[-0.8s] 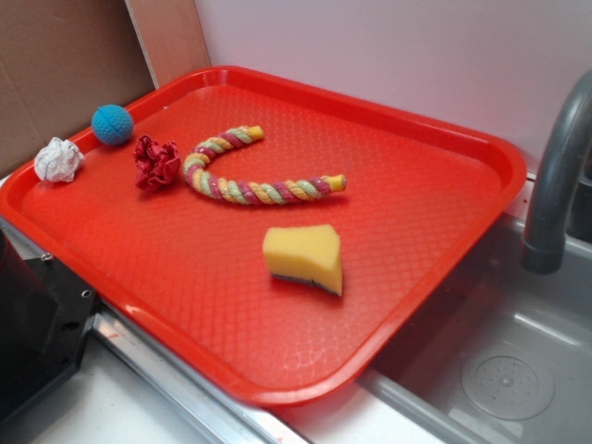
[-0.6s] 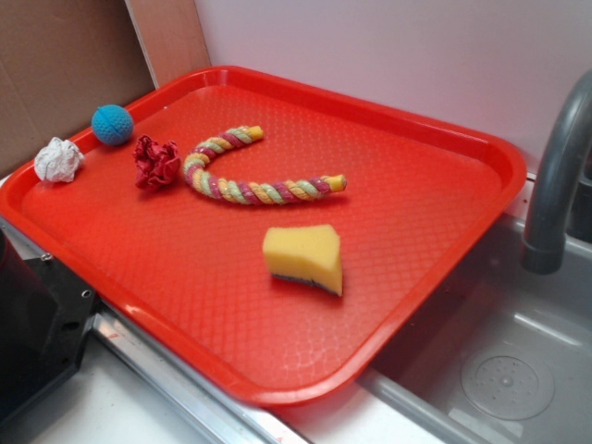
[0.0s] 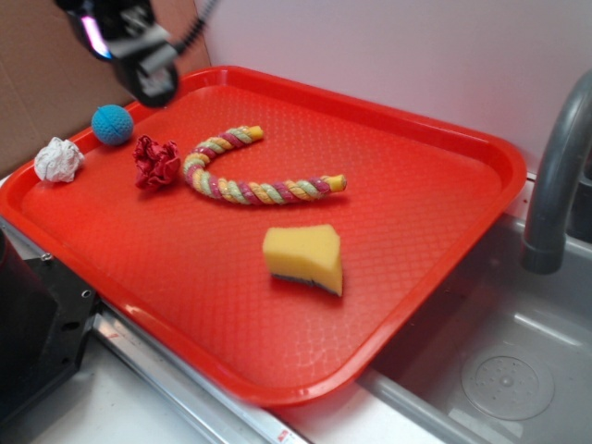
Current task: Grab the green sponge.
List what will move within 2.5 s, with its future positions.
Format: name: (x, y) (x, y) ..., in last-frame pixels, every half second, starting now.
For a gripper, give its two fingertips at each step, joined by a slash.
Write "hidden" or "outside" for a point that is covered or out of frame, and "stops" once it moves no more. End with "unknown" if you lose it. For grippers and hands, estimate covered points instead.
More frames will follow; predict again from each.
yellow sponge with green scouring pad: (303, 258) (304, 257) (306, 251) (309, 245) (281, 197) (253, 150)
robot's right gripper: (128, 71)/(165, 104) (263, 183)/(278, 235) (297, 233)/(312, 287) (297, 233)/(312, 284) (301, 252)/(310, 284) (212, 124)/(228, 140)

